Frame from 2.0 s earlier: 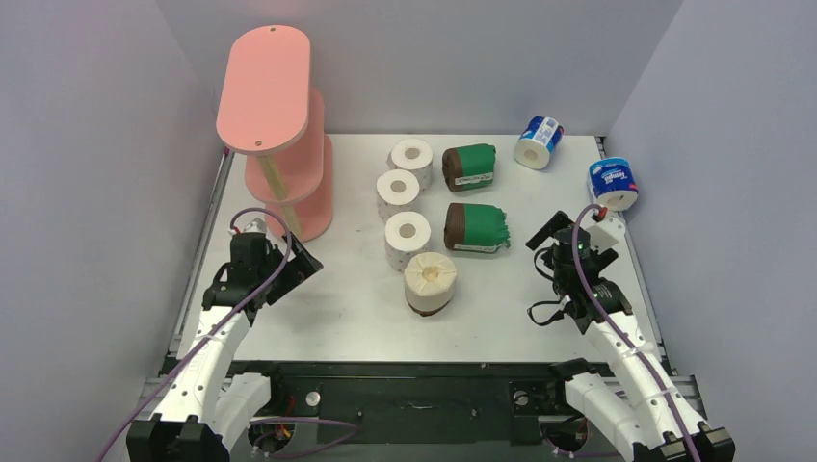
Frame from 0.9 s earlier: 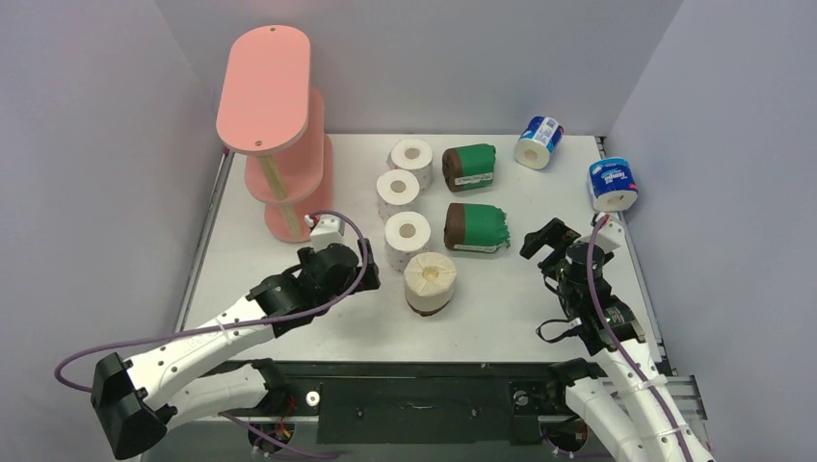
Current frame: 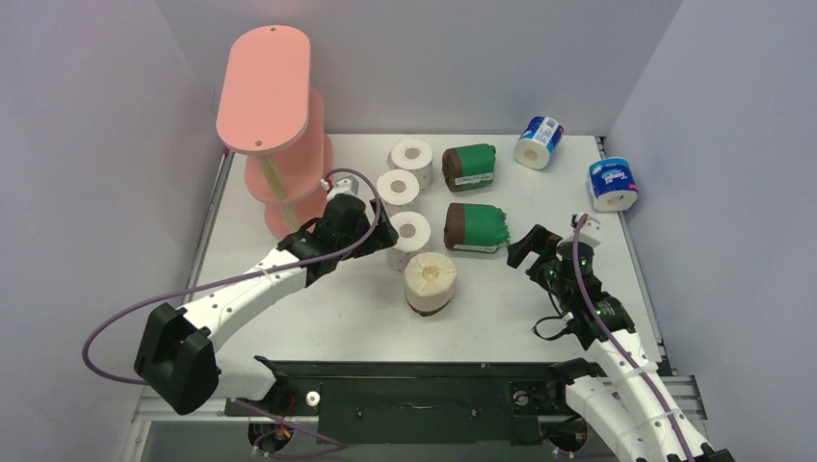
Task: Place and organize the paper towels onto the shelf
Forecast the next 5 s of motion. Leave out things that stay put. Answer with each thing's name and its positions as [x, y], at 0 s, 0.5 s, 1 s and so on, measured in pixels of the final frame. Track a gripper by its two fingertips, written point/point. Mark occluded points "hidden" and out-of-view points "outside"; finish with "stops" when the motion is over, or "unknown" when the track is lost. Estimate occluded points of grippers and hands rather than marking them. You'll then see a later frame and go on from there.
white dotted paper roll: [407, 240] [407, 240] [407, 240] [406, 240] [404, 241] [403, 220] [367, 175] [304, 130] [247, 97] [243, 91] [256, 93]
robot's left gripper: [364, 243]/[395, 234] [372, 240]/[400, 234] [376, 234]/[402, 230] [383, 234]/[396, 232] [383, 237]/[394, 235] [384, 213]/[395, 212] [338, 170]/[351, 168] [275, 133]/[290, 129] [214, 107]/[229, 100] [210, 97]/[222, 89] [224, 101]/[235, 93]
robot's right gripper: [509, 247]/[543, 263] [510, 251]/[544, 266] [511, 251]/[545, 267] [512, 252]/[546, 268] [514, 255]/[549, 271] [517, 251]/[552, 267] [518, 248]/[553, 264] [518, 248]/[553, 264] [516, 247]/[550, 263] [481, 225]/[517, 234] [465, 218]/[501, 226]

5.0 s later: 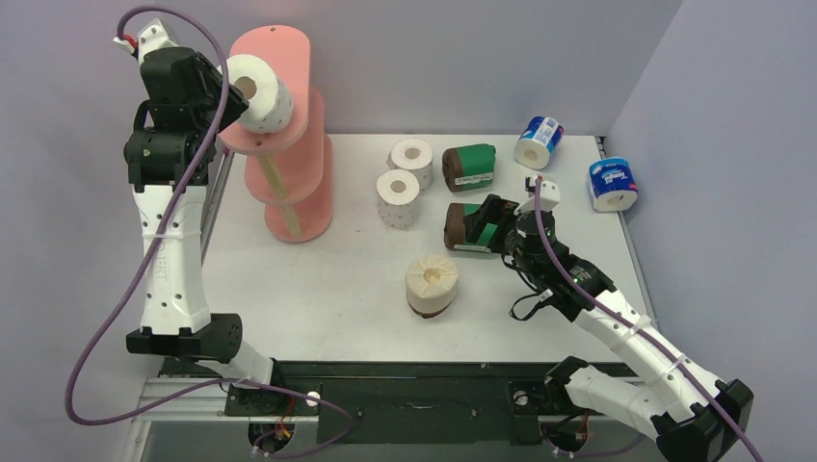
robot's left gripper: [224, 101]/[235, 93] [219, 103]/[238, 89] [213, 102]/[241, 79] [207, 101]/[239, 74] [269, 170]/[310, 160] [359, 254]/[397, 257] [394, 275]/[426, 277] [408, 270]/[435, 273] [415, 274]/[432, 276] [419, 274]/[431, 275] [394, 274]/[406, 274]
robot's right gripper: [465, 218]/[501, 226] [465, 217]/[501, 225] [465, 211]/[502, 219] [465, 210]/[502, 216] [482, 213]/[520, 220] [489, 237]/[527, 245] [488, 259]/[525, 267] [491, 262]/[528, 270] [492, 262]/[529, 271] [492, 263]/[528, 271] [469, 267]/[505, 270]

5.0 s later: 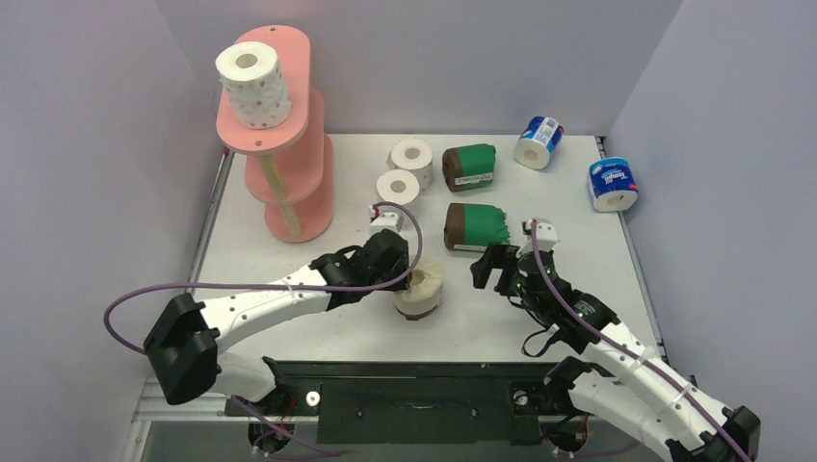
cream wrapped roll with brown base: [419, 288] [403, 293] stops
robot's left gripper: [396, 274]/[408, 274] [378, 281]/[390, 281] [368, 279]/[395, 277] [334, 272]/[367, 267] [290, 277]/[322, 263] [270, 281]/[300, 262] [268, 262]/[299, 251] [258, 234]/[292, 227] [251, 194]/[287, 189] [253, 187]/[285, 182] [263, 183]/[285, 180]
robot's right gripper: [471, 267]/[507, 270] [419, 272]/[456, 267] [402, 272]/[438, 265] [402, 279]/[435, 271] [403, 283]/[428, 275] [403, 283]/[430, 274] [403, 283]/[431, 273] [406, 278]/[434, 269] stops

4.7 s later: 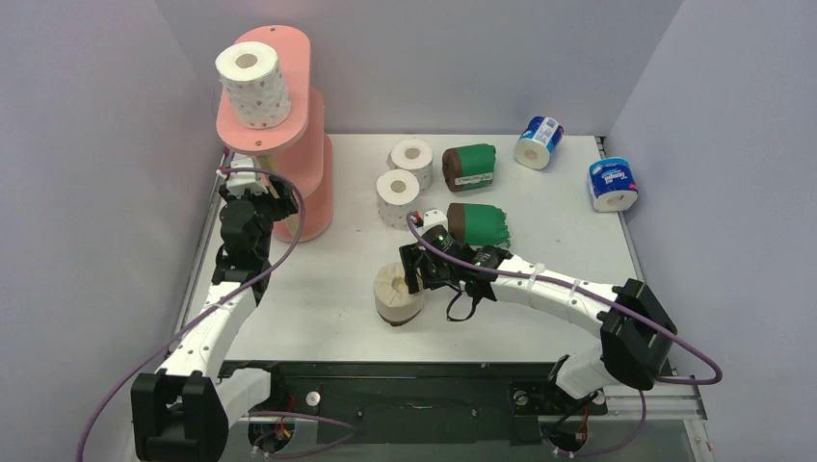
white dotted paper roll: [254, 84] [254, 84] [255, 85] [261, 95] [270, 108] [272, 126] stops
pink three-tier shelf: [277, 134] [277, 134] [278, 135] [284, 142] [291, 153] [294, 168] [294, 175] stops
robot's left gripper: [258, 186]/[286, 182] [267, 182]/[284, 180] [270, 182]/[281, 180] [275, 188]/[286, 187] [293, 206]/[304, 205] [292, 225]/[303, 225] [287, 236]/[300, 236] [271, 242]/[297, 242] [219, 224]/[266, 221] [247, 169]/[295, 165] [254, 156]/[302, 153]
robot's right gripper: [408, 280]/[435, 271] [410, 280]/[438, 271] [411, 280]/[439, 271] [412, 280]/[439, 271] [415, 281]/[443, 272] [417, 280]/[445, 271] [418, 282]/[448, 272] [418, 278]/[451, 269] [420, 273]/[454, 265] [428, 269]/[462, 261] [430, 267]/[464, 259]

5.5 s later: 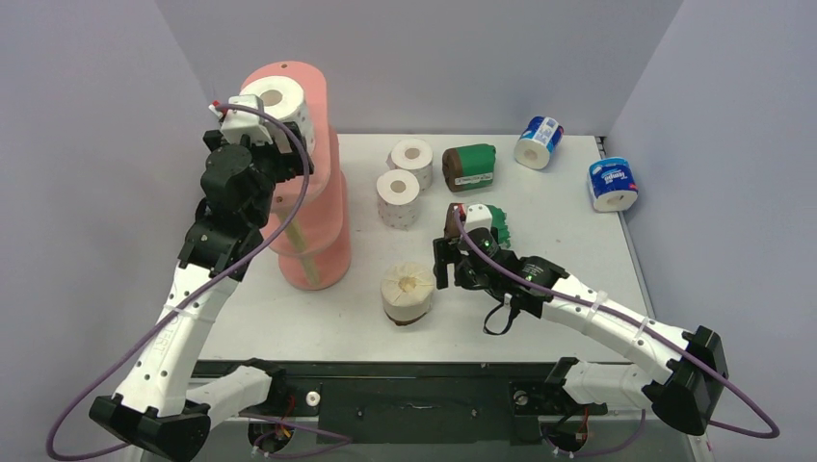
white dotted paper roll: [277, 120] [270, 103] [264, 86] [273, 72] stops
robot's left gripper: [252, 142]/[301, 137] [248, 125]/[297, 119] [244, 111]/[291, 103] [255, 97]/[301, 90] [256, 95]/[301, 88] [227, 94]/[278, 83] [193, 187]/[241, 165] [206, 237]/[246, 210] [212, 229]/[250, 203] stops
robot's right gripper: [436, 270]/[469, 262] [442, 267]/[476, 260] [447, 265]/[481, 258] [449, 263]/[483, 257] [450, 262]/[484, 256] [450, 261]/[485, 255] [440, 256]/[477, 254] [429, 262]/[463, 260] [415, 279]/[448, 273] [414, 281]/[441, 275] [414, 281]/[435, 276]

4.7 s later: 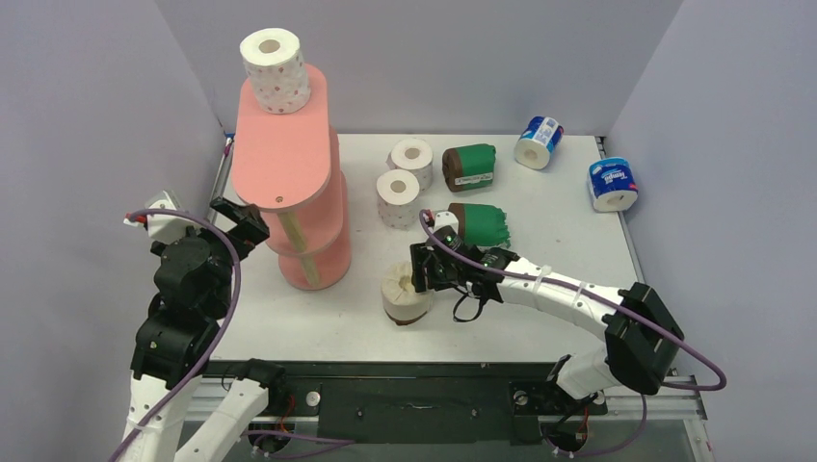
cream wrapped roll with brown base: [406, 294] [408, 279] [411, 265] [392, 206] [369, 196] [348, 196] [335, 201] [325, 207] stops
robot's right gripper: [414, 280]/[437, 275] [417, 281]/[431, 278] [424, 259]/[437, 255] [406, 194]/[421, 193] [379, 185]/[392, 183] [359, 185]/[373, 184] [344, 190]/[358, 189] [332, 192]/[350, 191] [325, 191]/[354, 190] [334, 187]/[366, 186] [374, 209]/[404, 200]

